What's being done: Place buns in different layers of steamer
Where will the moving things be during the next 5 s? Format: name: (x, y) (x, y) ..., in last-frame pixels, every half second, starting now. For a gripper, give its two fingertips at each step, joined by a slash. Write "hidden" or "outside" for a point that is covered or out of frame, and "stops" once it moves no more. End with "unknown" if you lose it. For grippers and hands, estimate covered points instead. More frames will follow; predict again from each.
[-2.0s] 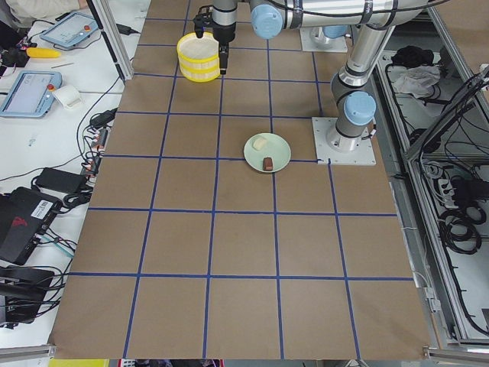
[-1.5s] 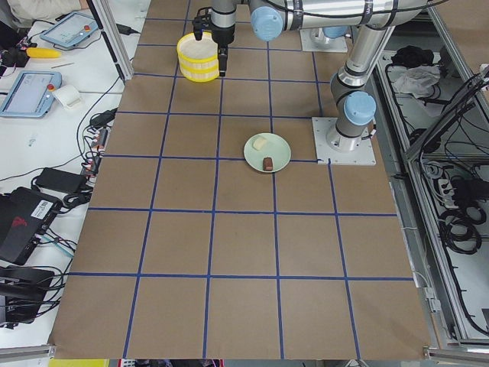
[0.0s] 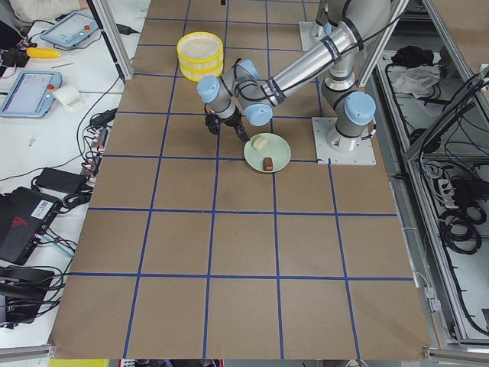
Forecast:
white bun: (260, 143) (260, 143) (260, 143) (260, 143) (260, 143) hidden hidden hidden hidden hidden (225, 113)
yellow steamer layer: (200, 50) (200, 50) (200, 50) (200, 50) (200, 50) (200, 50) (201, 50) (201, 49) (206, 31) (210, 13) (214, 1)
robot's left gripper: (247, 140)/(240, 125) (255, 144)/(248, 130) (257, 146)/(250, 133) (259, 146)/(252, 135) (262, 147)/(256, 137) (264, 151)/(258, 142) (262, 149)/(256, 140) (264, 149)/(258, 141) (260, 146)/(259, 144) (242, 133)/(241, 132) (214, 98)/(214, 97)
robot's right gripper: (225, 5)/outside (216, 19)/(216, 9) (211, 30)/(212, 20) (205, 38)/(207, 28) (202, 43)/(204, 34) (203, 44)/(204, 37) (203, 42)/(204, 38) (204, 40)/(205, 39) (204, 29)/(204, 29) (208, 1)/(208, 0) outside

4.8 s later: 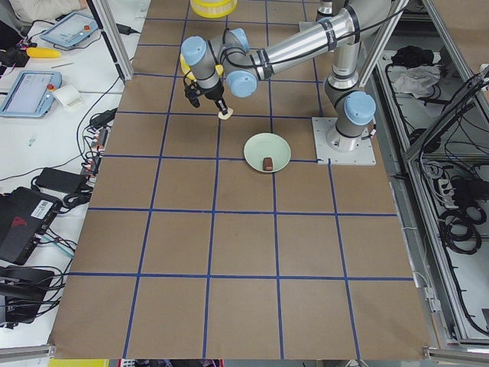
yellow steamer layer: (213, 2) (215, 1) (218, 0) (219, 0) (219, 0) (218, 0) (217, 1) (214, 7) (206, 25) (199, 42) (200, 44)
robot's left gripper: (223, 110)/(222, 109) (204, 78)/(203, 76) (196, 59)/(196, 58) (203, 56)/(203, 54) (207, 56)/(206, 53) (208, 56)/(201, 40) (204, 57)/(197, 40) (208, 86)/(202, 70) (226, 123)/(223, 108) (252, 147)/(247, 132) (260, 159)/(256, 144)
robot's right gripper: outside outside outside outside outside outside outside outside (203, 13)/(203, 13) (202, 30)/(202, 30) (202, 37)/(202, 37)

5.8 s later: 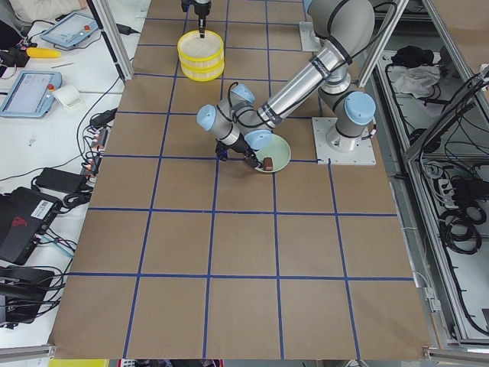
brown bun: (267, 164) (267, 164) (267, 164) (267, 164) (267, 164) (267, 164) (267, 164) (265, 160) (250, 132) (227, 88) (206, 50)
robot's left gripper: (263, 166)/(258, 151) (264, 167)/(260, 152) (265, 171)/(262, 156) (267, 170)/(263, 154) (271, 171)/(267, 155) (272, 172)/(268, 156) (270, 169)/(266, 158) (266, 164)/(265, 160) (252, 148)/(250, 145) (219, 103)/(217, 100) (200, 53)/(198, 49)
robot's right gripper: (203, 39)/(203, 38) (203, 39)/(203, 38) (204, 40)/(204, 38) (203, 35)/(204, 26) (208, 17)/(208, 8) (214, 4)/outside outside outside stops

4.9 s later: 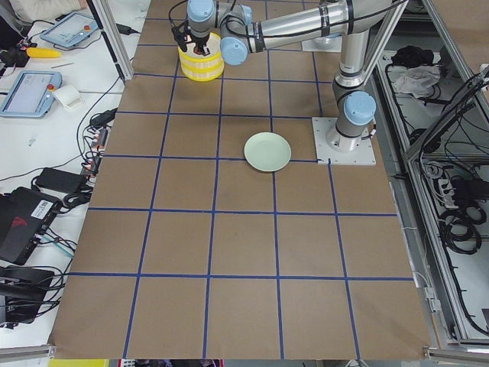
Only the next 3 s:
robot's left gripper: (201, 57)/(199, 54) (198, 39)/(196, 35) (204, 39)/(202, 35) (208, 41)/(201, 24) (203, 46)/(197, 27) (203, 69)/(201, 53) (211, 81)/(210, 65)

